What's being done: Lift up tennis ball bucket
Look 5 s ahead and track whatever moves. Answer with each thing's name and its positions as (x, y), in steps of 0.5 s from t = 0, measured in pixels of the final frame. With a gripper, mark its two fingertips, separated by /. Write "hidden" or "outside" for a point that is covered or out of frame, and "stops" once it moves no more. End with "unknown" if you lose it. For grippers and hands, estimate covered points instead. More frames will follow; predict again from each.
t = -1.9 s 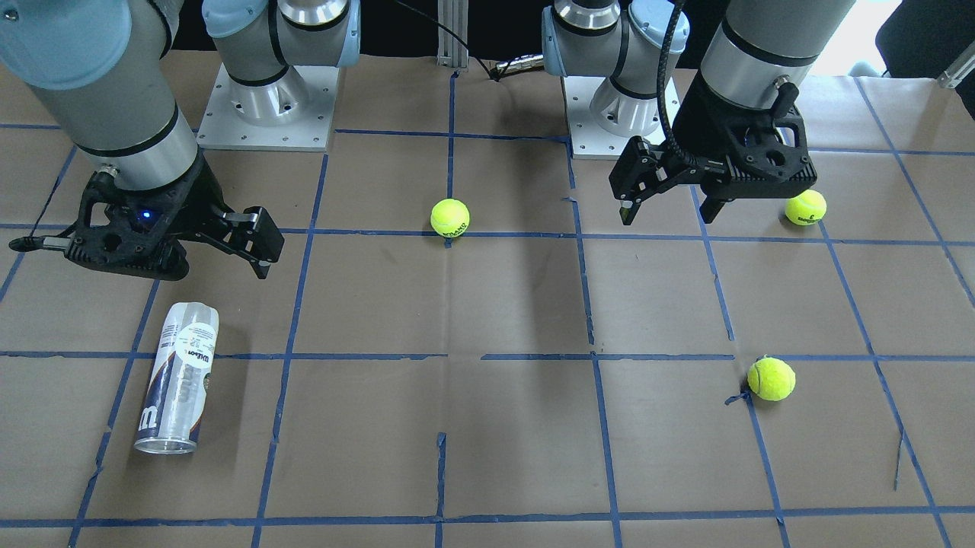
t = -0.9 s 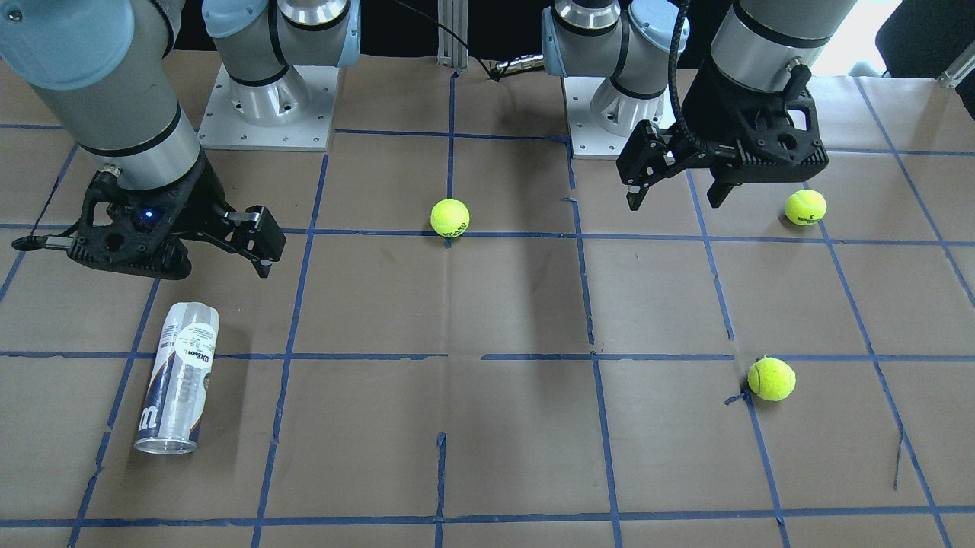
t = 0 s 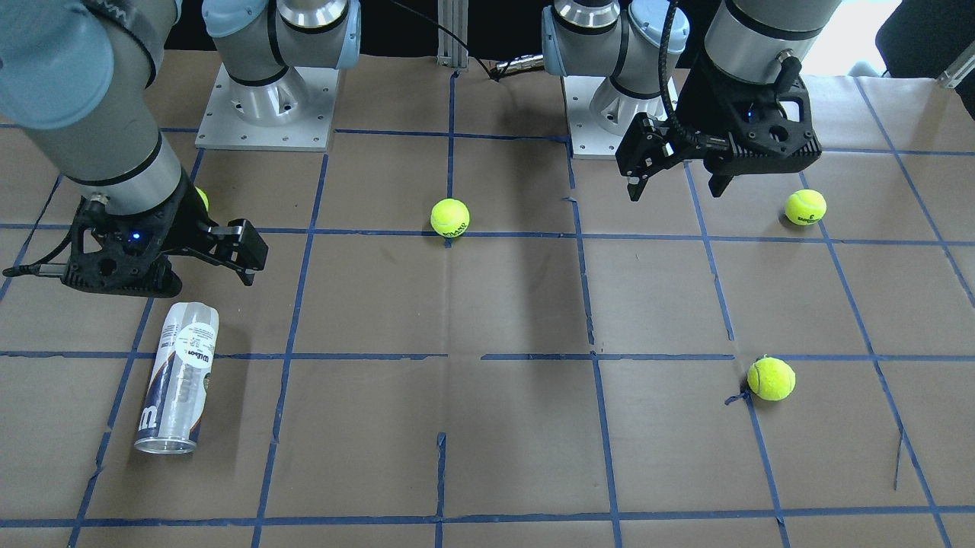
clear Wilson tennis ball can: (178, 378) (178, 378) (178, 378) (185, 381) (194, 387) (245, 397) (352, 414) (443, 431) (442, 441) stops
robot's right gripper: (249, 280)/(172, 273) (204, 325)/(134, 327) (212, 371)/(148, 378) (212, 382)/(157, 390) (204, 386)/(158, 393) (285, 400)/(233, 423) (416, 398)/(389, 442) (457, 411)/(455, 456) (451, 409)/(454, 463) (453, 408)/(452, 465) (434, 410)/(408, 469)

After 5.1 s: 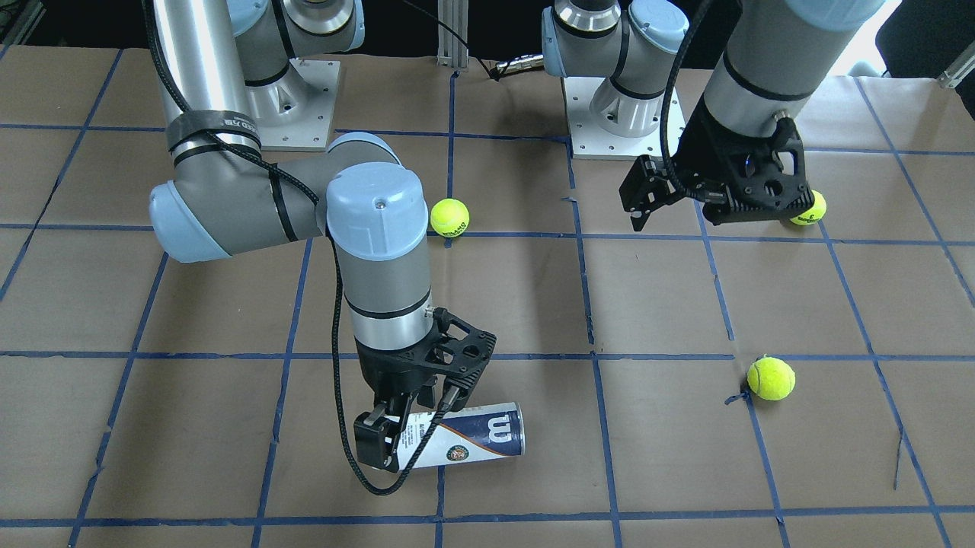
clear Wilson tennis ball can: (446, 444) (446, 444) (446, 444) (446, 444) (441, 448) (434, 452) (437, 453) (446, 451) (456, 449) (531, 425) (551, 429)
robot's left gripper: (712, 217)/(640, 223) (680, 296)/(611, 300) (624, 383)/(563, 385) (565, 420)/(513, 419) (527, 426)/(482, 422) (507, 427)/(470, 422) (483, 416)/(477, 414) (480, 401)/(477, 401) (509, 382)/(506, 382) (545, 376)/(542, 376) (534, 391)/(531, 390)
robot's right gripper: (427, 409)/(392, 468) (355, 375)/(285, 427) (243, 334)/(151, 372) (228, 307)/(138, 340) (241, 303)/(155, 335) (241, 300)/(155, 332) (244, 290)/(160, 318) (242, 269)/(158, 278) (236, 260)/(154, 254) (254, 255)/(173, 247) (281, 252)/(202, 247)

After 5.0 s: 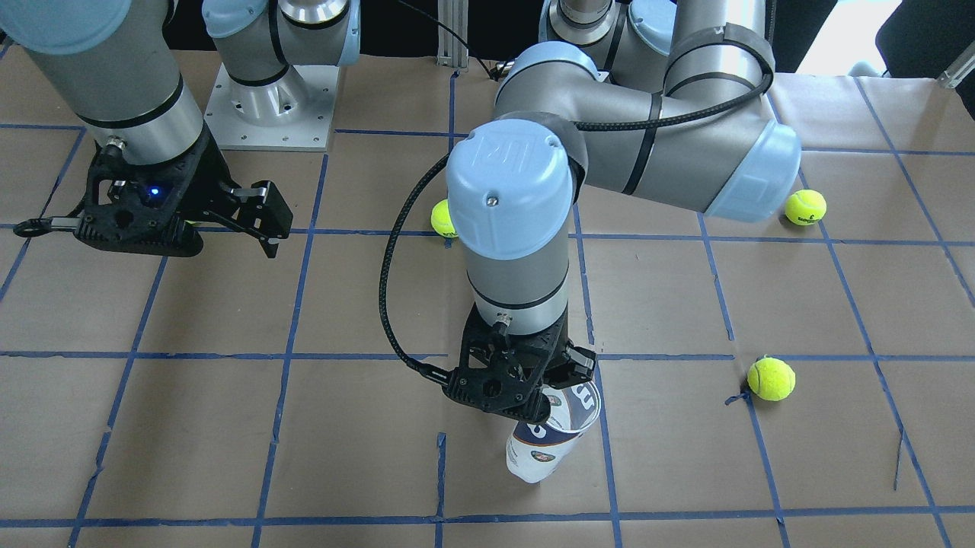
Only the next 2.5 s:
robot's left gripper: (534, 391)/(531, 390) (536, 391)/(528, 388) (574, 380)/(503, 361) (654, 285)/(567, 271) (683, 251)/(603, 244) (685, 237)/(607, 233)

